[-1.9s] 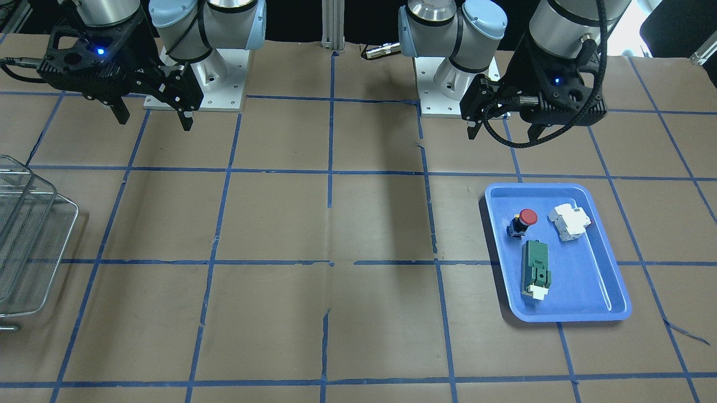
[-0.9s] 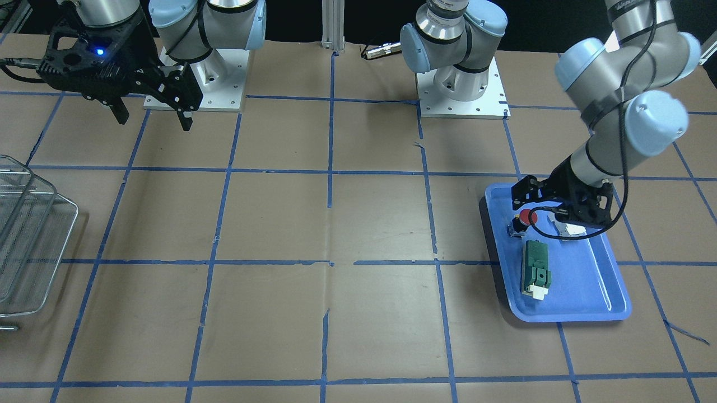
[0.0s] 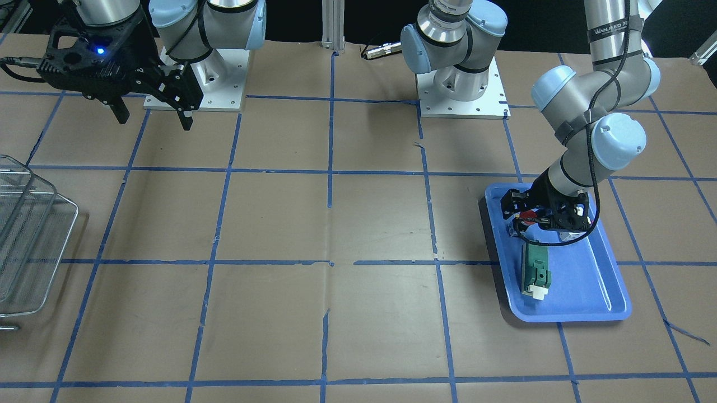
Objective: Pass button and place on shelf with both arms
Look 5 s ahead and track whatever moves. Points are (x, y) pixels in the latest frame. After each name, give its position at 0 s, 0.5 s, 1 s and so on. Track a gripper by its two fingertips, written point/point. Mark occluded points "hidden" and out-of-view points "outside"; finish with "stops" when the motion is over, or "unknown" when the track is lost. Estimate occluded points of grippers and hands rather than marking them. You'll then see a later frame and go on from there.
red-capped push button: (522, 223) (525, 220) (528, 217) (522, 210) (446, 178) (370, 146) (328, 128) (293, 114) (259, 100) stops
robot's left gripper: (534, 218)/(505, 216) (532, 222)/(513, 221) (532, 223)/(515, 221) (538, 210)/(521, 209) (497, 179)/(482, 175) (389, 151)/(378, 139) (285, 110)/(281, 90) (267, 108)/(265, 88) stops
robot's right gripper: (187, 128)/(129, 121) (187, 128)/(129, 121) (187, 128)/(128, 122) (177, 127)/(118, 121) (114, 120)/(51, 112) (34, 113)/outside (71, 111)/(25, 113) (117, 85)/(93, 105) (134, 72)/(130, 109) (171, 72)/(173, 109) (210, 78)/(214, 113)

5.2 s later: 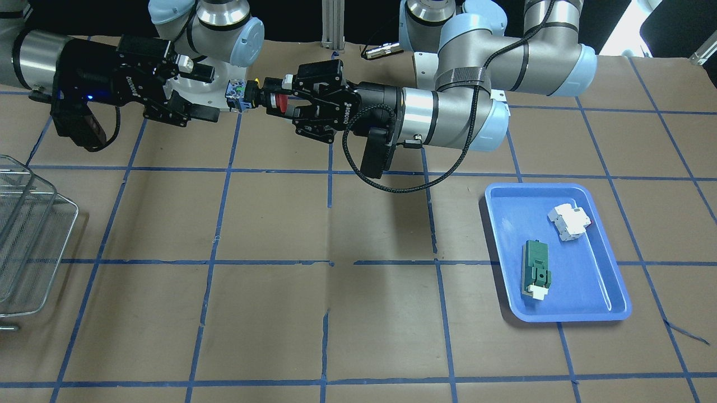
red-capped push button: (257, 97) (256, 97) (255, 97) (255, 97) (255, 97) (230, 100) (166, 107) hidden hidden hidden hidden
robot's left gripper: (264, 106)/(262, 86) (264, 106)/(262, 85) (264, 105)/(262, 84) (263, 103)/(261, 84) (268, 111)/(265, 70) (287, 120)/(276, 74) (364, 190)/(342, 162) (448, 220)/(411, 212) (529, 183)/(478, 184) (523, 149)/(467, 148) (513, 144)/(457, 142)
robot's right gripper: (216, 77)/(221, 114) (229, 71)/(233, 111) (239, 80)/(240, 105) (242, 86)/(242, 101) (241, 86)/(241, 101) (231, 80)/(230, 96) (168, 86)/(162, 101) (65, 112)/(48, 122) outside outside outside

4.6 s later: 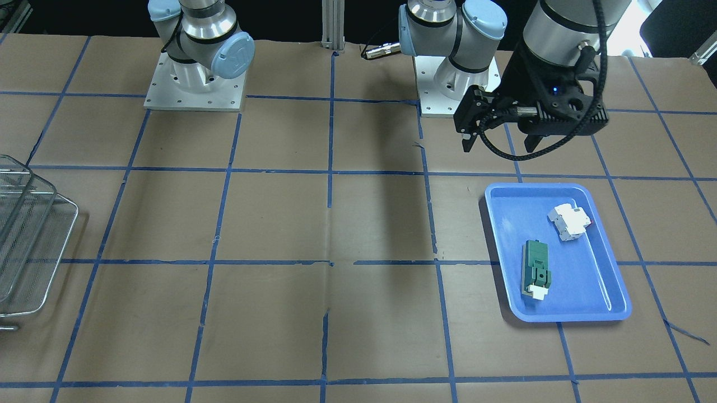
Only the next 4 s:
robot's right gripper: outside outside outside outside (26, 109)/outside (125, 101)/(60, 111) (190, 104)/(130, 104) (194, 110)/(134, 106) (193, 112)/(132, 107)

